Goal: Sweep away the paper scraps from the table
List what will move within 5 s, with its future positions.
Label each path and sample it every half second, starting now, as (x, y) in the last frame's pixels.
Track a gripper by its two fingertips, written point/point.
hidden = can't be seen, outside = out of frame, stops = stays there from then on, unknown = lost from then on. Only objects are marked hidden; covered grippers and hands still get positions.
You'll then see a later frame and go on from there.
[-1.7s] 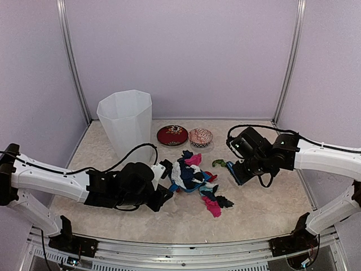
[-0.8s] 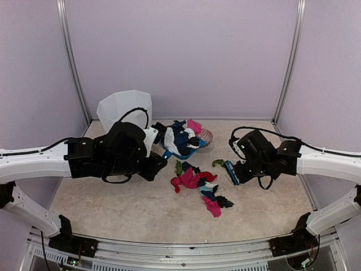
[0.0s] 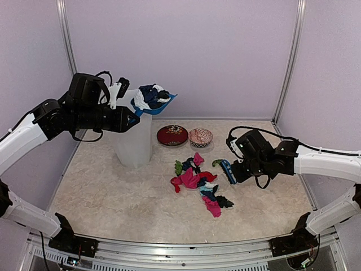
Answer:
blue dustpan: (151, 105) (140, 98) (129, 91) (125, 88) (125, 85) (127, 76) (126, 83) (131, 100) (129, 101) (129, 104) (126, 103)
blue hand brush: (230, 172) (230, 172) (230, 173) (230, 173) (232, 169) (237, 157) (239, 153) (227, 159) (210, 169) (207, 155) (197, 147)
curved green scrap: (220, 163) (220, 163) (220, 163) (220, 163) (220, 163) (220, 163) (220, 163) (218, 164) (202, 171) stops
large navy scrap: (151, 95) (135, 92) (119, 89) hidden hidden hidden hidden hidden hidden hidden hidden
robot's left gripper: (134, 120)/(138, 120) (118, 115)/(119, 113) (116, 112)/(115, 108) (115, 110)/(112, 106) (115, 106)/(113, 102) (115, 98)/(114, 95) (112, 102)/(114, 100) (116, 118)/(119, 117) (114, 121)/(118, 121) (114, 124)/(118, 125) (109, 122)/(112, 122)
robot's right gripper: (235, 168)/(235, 168) (234, 169)/(235, 168) (234, 169)/(234, 169) (234, 170)/(235, 169) (234, 169)/(235, 169) (242, 155)/(242, 155) (243, 153)/(244, 153) (228, 159)/(229, 158) (213, 171)/(214, 170) (217, 146)/(218, 145) (198, 151)/(198, 150)

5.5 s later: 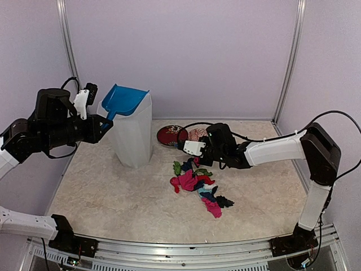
blue dustpan: (123, 102) (130, 113) (131, 111) (128, 110) (129, 111) (135, 115) (146, 123) (160, 137) (165, 147) (165, 157) (169, 176)
blue hand brush: (187, 149) (192, 160) (188, 153) (174, 146) (169, 154) (181, 166) (202, 172) (214, 169) (217, 182) (219, 204) (219, 188)
small pink scrap: (198, 160) (201, 165) (203, 166) (204, 166) (204, 166) hidden (218, 160) stops
large pink scrap: (187, 180) (187, 180) (187, 180) (187, 180) (188, 180) (190, 182) (205, 184) (210, 185) (205, 185) stops
long pink scrap: (213, 207) (213, 207) (213, 207) (213, 207) (213, 207) (213, 207) (214, 209) (214, 209) (214, 209) (215, 206) (219, 194)
curved green scrap: (202, 172) (202, 172) (202, 172) (202, 172) (202, 172) hidden hidden (219, 169) stops
leafy green scrap: (177, 168) (177, 168) (177, 168) (177, 168) (177, 168) hidden hidden (198, 173) stops
black scrap: (225, 202) (225, 202) (225, 202) (225, 202) (225, 202) (225, 202) (229, 206) (232, 209) (232, 209) (231, 208) (229, 207)
red scrap: (205, 180) (205, 180) (205, 180) (205, 180) (205, 180) (206, 180) (216, 179) (222, 178) stops
round navy scrap: (187, 165) (187, 166) (188, 167) (188, 167) (188, 167) hidden (208, 164) stops
small navy scrap: (209, 195) (209, 195) (209, 195) (209, 195) (209, 195) (209, 195) (218, 197) (224, 199) (224, 199) (225, 198) (232, 194)
light blue scrap: (204, 191) (204, 191) (204, 191) (204, 191) (204, 191) (204, 191) (216, 192) (224, 192) (224, 192) (224, 191) (225, 189)
small white scrap: (209, 186) (209, 186) (209, 186) (209, 186) (209, 186) (209, 186) (222, 188) (230, 189) (230, 189) (231, 189) (233, 188)
robot's left gripper: (108, 123)/(111, 124) (112, 137)/(116, 138) (114, 135)/(118, 136) (111, 132)/(115, 133) (111, 134)/(115, 135) (114, 136)/(118, 138) (126, 143)/(130, 145) (142, 159)/(146, 161) (144, 166)/(148, 169) (142, 173)/(145, 176) (144, 190)/(148, 193)
robot's right gripper: (193, 149)/(193, 149) (198, 160)/(198, 159) (199, 158)/(199, 157) (181, 139)/(182, 138) (172, 152)/(173, 152) (185, 168)/(186, 169) (215, 173)/(215, 173) (229, 162)/(230, 163) (229, 174)/(230, 174) (227, 202)/(228, 202) (225, 183)/(226, 182)

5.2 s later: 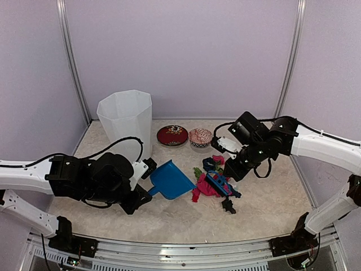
blue dustpan: (170, 181) (177, 202) (177, 211) (182, 212) (187, 205) (190, 202) (191, 201) (189, 200) (186, 198) stops
blue hand brush: (218, 183) (234, 165) (241, 166) (233, 174) (221, 179) (215, 175) (213, 168) (203, 156) (195, 161) (194, 171) (194, 178)
large pink scrap: (206, 186) (205, 186) (205, 186) (204, 187) (197, 190) (193, 193) (191, 196) (189, 195) (185, 194) (183, 194) (180, 192)
long pink scrap: (220, 191) (218, 192) (219, 192) (219, 194) (214, 199) (210, 201) (208, 202) (207, 200) (205, 198) (202, 199) (199, 197)
leafy green scrap: (198, 173) (198, 173) (198, 173) (198, 173) (198, 173) (198, 173) (197, 173) (197, 173) (196, 175) (194, 181) (192, 186)
red scrap: (222, 178) (222, 178) (222, 177) (218, 178) (208, 181) (201, 184) (197, 186) (195, 185) (192, 184) (189, 186) (186, 186)
small navy scrap: (234, 193) (234, 194) (234, 194) (234, 194) (228, 194) (224, 195) (220, 197) (218, 196) (216, 195) stops
light blue scrap: (225, 188) (225, 192) (225, 192) (223, 191) (216, 193) (210, 196) (206, 198) (204, 196) (201, 194) (202, 195) (205, 196)
small white scrap: (234, 187) (234, 187) (234, 187) hidden (214, 192) (211, 192) (207, 192) (205, 191) (203, 190) (201, 190) hidden
robot's left gripper: (147, 195)/(150, 198) (155, 212)/(158, 216) (156, 220)/(159, 223) (161, 220)/(164, 223) (168, 213)/(171, 215) (172, 210)/(175, 212) (172, 210)/(175, 212) (171, 207)/(174, 209) stops
robot's right gripper: (225, 174)/(226, 173) (241, 155)/(241, 155) (246, 161)/(247, 161) (233, 170)/(234, 170) (220, 176)/(220, 175) (206, 178)/(207, 178) (214, 166)/(214, 165) (199, 146)/(200, 146) (196, 157)/(197, 156) (194, 166)/(194, 165) (197, 176)/(198, 175)

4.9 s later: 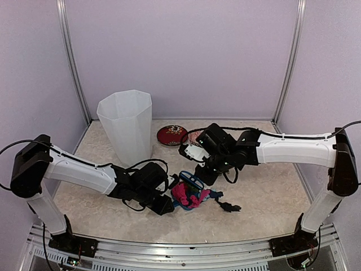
blue dustpan: (186, 198) (186, 195) (184, 193) (181, 189) (176, 182) (176, 164) (167, 134) (150, 110) (138, 97) (132, 94) (127, 92)
blue hand brush: (193, 180) (199, 170) (208, 160) (213, 162) (225, 162) (231, 163) stops
large pink scrap: (180, 193) (180, 190) (179, 187) (177, 184) (172, 177) (173, 158) (163, 127) (144, 102) (125, 90) hidden hidden
long pink scrap: (199, 198) (198, 195) (197, 191) (194, 187) (191, 179) (194, 161) (185, 130) (165, 101) (143, 84) hidden hidden
leafy green scrap: (191, 187) (193, 181) (194, 177) (192, 174) stops
red scrap: (186, 186) (186, 184) (186, 181) (183, 179) (180, 169) (183, 149) (175, 119) (154, 95) hidden hidden hidden
light blue scrap: (205, 196) (204, 193) (202, 190) (203, 183) (200, 173) (204, 153) (194, 122) (174, 97) (155, 80) hidden hidden
small white scrap: hidden (197, 187) (200, 182) stops
robot's left gripper: (169, 207)/(172, 209) (169, 205)/(172, 207) (168, 204)/(171, 206) (164, 202)/(168, 204) (160, 195)/(163, 197) (161, 180)/(164, 182) (153, 144)/(156, 145) (135, 123)/(138, 123) (122, 112)/(124, 111) (120, 117)/(121, 114) (117, 111)/(116, 108)
robot's right gripper: (196, 175)/(197, 174) (202, 167)/(203, 167) (213, 156)/(214, 155) (219, 159)/(219, 159) (229, 158)/(230, 158) (237, 159)/(238, 159) stops

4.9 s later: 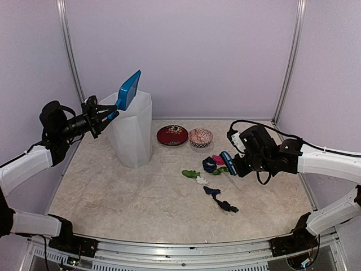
blue dustpan: (127, 93) (124, 86) (119, 77) (134, 98) (136, 109) (136, 110) (146, 120) (164, 141) (167, 159) (167, 170) (171, 179)
blue hand brush: (230, 163) (235, 156) (241, 146) (237, 152) (223, 161) (210, 174) (217, 161) (237, 165) (247, 194) (236, 198) (226, 179)
small pink scrap: (218, 160) (218, 160) (218, 160) (218, 160) (216, 164) (206, 177) (204, 180) stops
curved green scrap: (221, 170) (221, 170) (221, 170) (221, 170) (220, 173) (217, 182) stops
black scrap: (227, 206) (227, 206) (227, 206) (227, 206) (227, 206) (227, 206) (227, 206) (227, 206) (226, 206) (223, 205) (217, 199)
round navy scrap: (209, 165) (209, 165) (209, 165) (209, 165) (207, 169) (200, 181) (198, 184) stops
small white scrap: (201, 180) (201, 180) (201, 180) (201, 180) (201, 182) (198, 189) stops
robot's left gripper: (117, 112)/(116, 108) (116, 103)/(114, 99) (107, 97)/(107, 94) (119, 117)/(122, 116) (120, 129)/(124, 130) (121, 130)/(125, 131) (129, 141)/(133, 142) (143, 162)/(147, 165) (143, 179)/(146, 182) (144, 187)/(147, 189) (149, 198)/(153, 201)
robot's right gripper: (235, 160)/(236, 160) (236, 159)/(237, 159) (245, 147)/(246, 147) (239, 148)/(239, 147) (224, 156)/(225, 156) (210, 172)/(211, 171) (221, 163)/(221, 162) (243, 163)/(244, 163) (255, 191)/(256, 190) (242, 193)/(243, 193) (233, 176)/(234, 176)

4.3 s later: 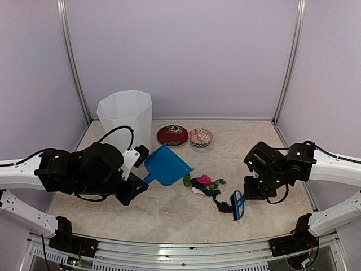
blue dustpan: (166, 167) (170, 176) (174, 185) (177, 202) (179, 209) (182, 212) (190, 209) (190, 207) (180, 209) (171, 211) (167, 208)
blue hand brush: (239, 204) (229, 185) (220, 166) (229, 160) (233, 164) (227, 172) (216, 185) (204, 194) (207, 173) (194, 168) (185, 180)
small pink scrap: (204, 180) (204, 180) (204, 180) (204, 180) (204, 180) (204, 180) (200, 182) (186, 190) (179, 191) (175, 192) (172, 193)
curved green scrap: (218, 183) (218, 183) (218, 183) (218, 183) (218, 183) (218, 183) hidden (197, 206) (188, 206) (178, 208) (174, 205)
leafy green scrap: (187, 179) (187, 179) (187, 179) (187, 179) (187, 179) (187, 179) (186, 179) (182, 183) (181, 184) (181, 185) hidden
black scrap: (225, 207) (219, 201) (214, 195) (213, 194) (213, 194) (213, 194) (210, 198) (200, 210) (188, 212) (178, 214) (174, 212)
round navy scrap: (198, 184) (198, 184) (198, 184) (198, 184) (198, 184) (198, 184) (195, 187) (182, 200) (172, 201) (163, 202) (160, 200)
small navy scrap: (212, 193) (211, 191) (209, 190) (209, 190) (209, 190) (209, 190) (205, 193) (191, 207) (179, 208) (170, 211) (166, 208)
robot's left gripper: (143, 184)/(146, 187) (148, 196)/(152, 199) (151, 201)/(155, 204) (154, 216)/(157, 219) (158, 222)/(161, 224) (163, 223)/(166, 225) (173, 223)/(176, 224) (173, 220)/(177, 222) (163, 221)/(166, 222) (153, 225)/(156, 225) (149, 223)/(152, 223)
robot's right gripper: (245, 195)/(246, 195) (235, 180)/(236, 181) (229, 160)/(230, 160) (239, 153)/(239, 153) (238, 159)/(238, 159) (227, 169)/(228, 168) (213, 182)/(213, 181) (203, 189)/(204, 188) (209, 170)/(210, 169) (196, 165)/(196, 164) (184, 177)/(184, 176)

